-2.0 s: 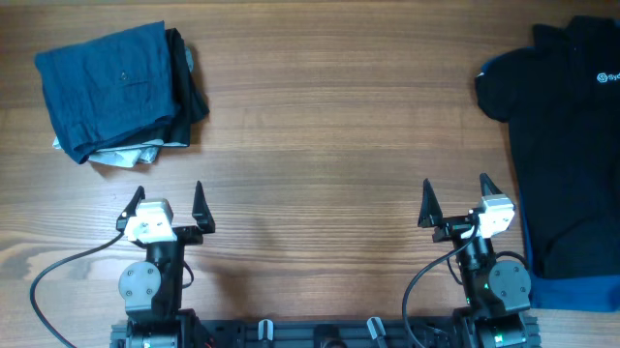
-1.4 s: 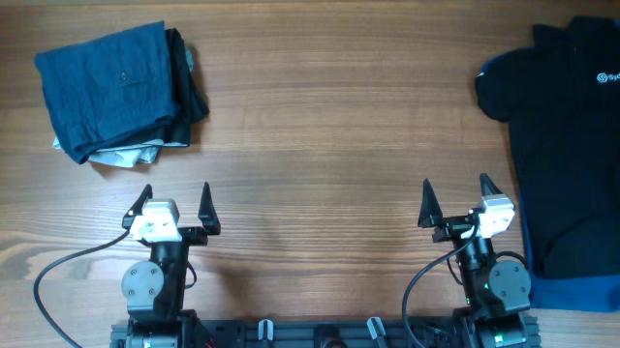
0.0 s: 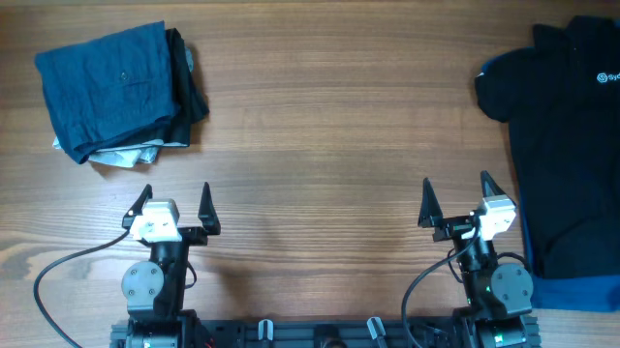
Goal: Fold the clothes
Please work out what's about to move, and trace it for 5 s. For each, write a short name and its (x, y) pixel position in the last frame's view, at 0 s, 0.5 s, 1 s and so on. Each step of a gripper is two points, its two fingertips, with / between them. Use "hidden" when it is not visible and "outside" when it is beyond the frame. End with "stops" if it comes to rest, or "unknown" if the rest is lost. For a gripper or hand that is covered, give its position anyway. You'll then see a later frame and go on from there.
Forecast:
black polo shirt with white logo: (576, 145) (576, 145) (576, 145) (576, 145) (576, 145) (552, 142) (522, 139) (492, 135) (485, 135) (473, 137) (454, 140)
blue polo shirt: (585, 179) (585, 179) (585, 179) (585, 179) (585, 179) (570, 175) (550, 170) (531, 164) (524, 163) (514, 162) (502, 162)
robot's right gripper: (429, 179)/(482, 172) (489, 161)/(560, 150) (471, 25)/(542, 18) (463, 68)/(510, 74) (470, 73)/(495, 84) (479, 89)/(479, 89) (451, 69)/(451, 69) (328, 91)/(330, 91) (312, 101)/(312, 101) (312, 102)/(313, 102) (286, 115)/(289, 115)

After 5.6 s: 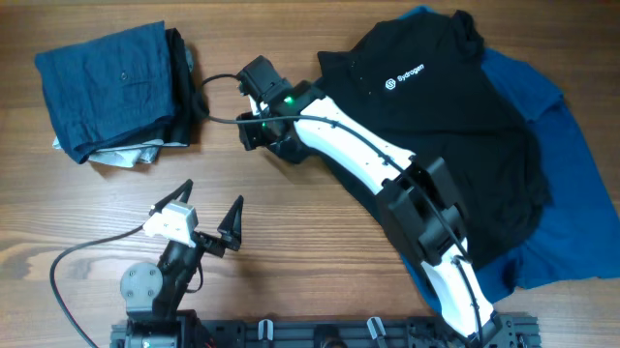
black polo shirt with white logo: (432, 144) (432, 144) (432, 144) (432, 144) (432, 144) (432, 144) (432, 144) (440, 140) (462, 134) (472, 132) (472, 132)
blue polo shirt: (486, 162) (486, 162) (486, 162) (486, 162) (486, 162) (486, 162) (487, 162) (495, 159) (513, 155) (521, 155) (521, 155)
robot's left gripper: (191, 181)/(238, 196) (236, 129)/(275, 141) (256, 129)/(293, 137) (258, 136)/(280, 142) (261, 140)/(276, 144) (261, 140)/(282, 145) (256, 136)/(278, 142) (268, 142)/(272, 143) (246, 142)/(257, 144) (299, 119)/(321, 130) (306, 112)/(333, 124)
robot's right gripper: (242, 135)/(268, 129) (356, 73)/(394, 76) (521, 55)/(554, 71) (517, 49)/(556, 64) (516, 76)/(558, 90) (521, 86)/(563, 101) (521, 93)/(562, 109) (540, 97)/(540, 97) (605, 94)/(605, 94) (571, 84)/(579, 87) (567, 84)/(577, 88)

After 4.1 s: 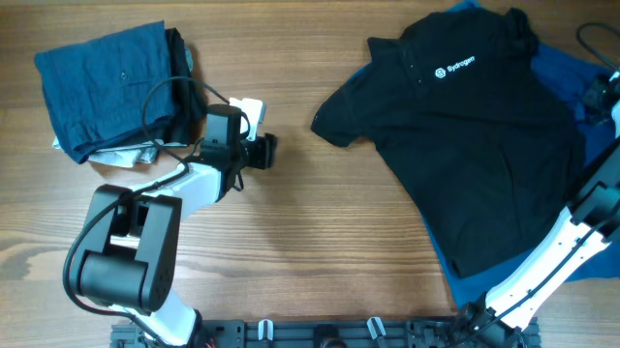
black polo shirt with white logo: (472, 132) (472, 132) (471, 132) (467, 132) (462, 132) (437, 131) (404, 129) (397, 129) stops
robot's left gripper: (251, 136)/(275, 141) (305, 119)/(328, 131) (304, 113)/(338, 129) (318, 114)/(336, 123) (319, 121)/(319, 121) (264, 133)/(264, 133) (223, 143)/(223, 143) (219, 144)/(224, 143) (224, 143)/(224, 143) stops
robot's right gripper: (605, 95)/(607, 96) (568, 84)/(577, 87) (567, 84)/(578, 88) (564, 83)/(580, 89) (575, 88)/(576, 88) (589, 86)/(592, 88) (600, 88)/(606, 91) (610, 48)/outside (531, 121)/(532, 122) (530, 127)/(530, 127) outside

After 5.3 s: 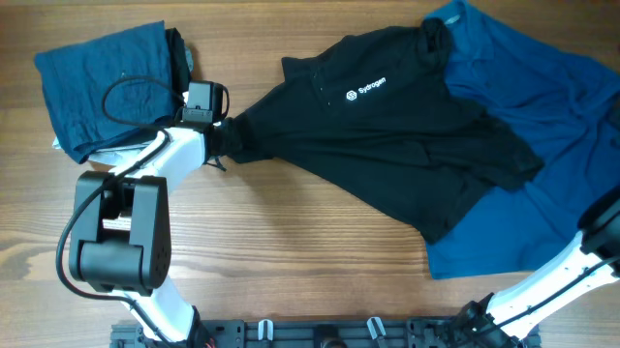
blue polo shirt: (521, 145) (521, 145) (521, 145) (521, 145) (521, 145) (544, 131) stops
robot's left gripper: (223, 143)/(224, 143) (224, 143)/(224, 143) (223, 144)/(228, 142) (223, 143)/(229, 141) (223, 143)/(229, 141) (224, 143)/(229, 141) (222, 143)/(234, 139) (222, 143)/(235, 139) stops
robot's right gripper: outside (526, 155)/(531, 160) (538, 174)/(558, 201) (540, 182)/(549, 209) (541, 197)/(541, 197) outside outside (450, 48)/(489, 44) (467, 84)/(502, 85) (463, 92)/(495, 92) (463, 92)/(490, 92)

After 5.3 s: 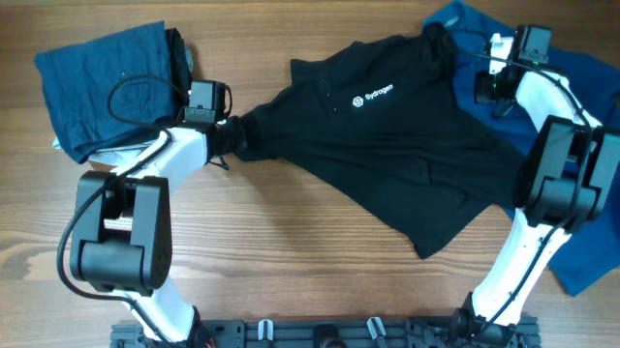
black polo shirt with white logo: (400, 135) (457, 125) (459, 125) (459, 125) (419, 130) (373, 135) stops
blue polo shirt: (547, 133) (582, 157) (582, 157) (582, 157) (570, 151) (559, 147) (559, 147) (559, 147) (571, 159) (581, 168) (581, 168)
robot's left gripper: (222, 143)/(239, 138) (224, 142)/(235, 139) (301, 86)/(328, 91) (320, 90)/(329, 91) (278, 117)/(278, 117) (207, 149)/(208, 149) (221, 121)/(263, 111) stops
robot's right gripper: (488, 89)/(488, 89) (616, 118)/(616, 118) (594, 109)/(595, 109) (591, 108)/(591, 108) (590, 107)/(590, 107) (585, 102)/(597, 105) (512, 52)/(515, 52) (453, 89)/(454, 89) (574, 107)/(586, 111) (567, 78)/(580, 85) (515, 175)/(515, 176)

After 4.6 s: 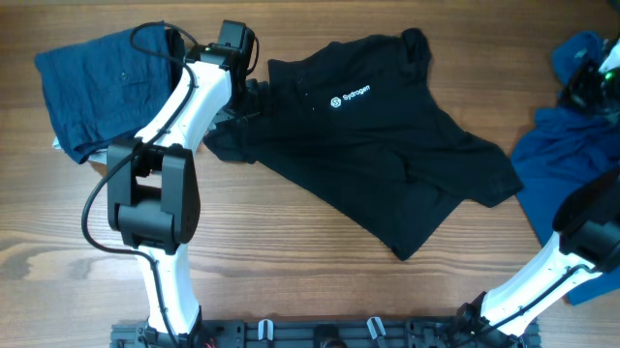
blue polo shirt: (581, 168) (582, 167) (593, 155) stops
robot's left gripper: (222, 121)/(264, 111) (222, 121)/(264, 111) (222, 121)/(264, 110) (222, 121)/(264, 110) (241, 109)/(256, 105) (256, 107)/(256, 107) (203, 99)/(203, 99) (202, 101)/(202, 101) (216, 151)/(230, 145) (219, 173)/(238, 155) (224, 177)/(240, 157)
robot's right gripper: (559, 104)/(560, 105) (516, 176)/(516, 176) (577, 171)/(580, 174) (571, 117)/(581, 129) (554, 85)/(589, 120) (565, 67)/(601, 101) (570, 37)/(599, 71) (419, 151)/(444, 167) (377, 200)/(408, 204) (381, 212)/(410, 213) (383, 232)/(405, 231)

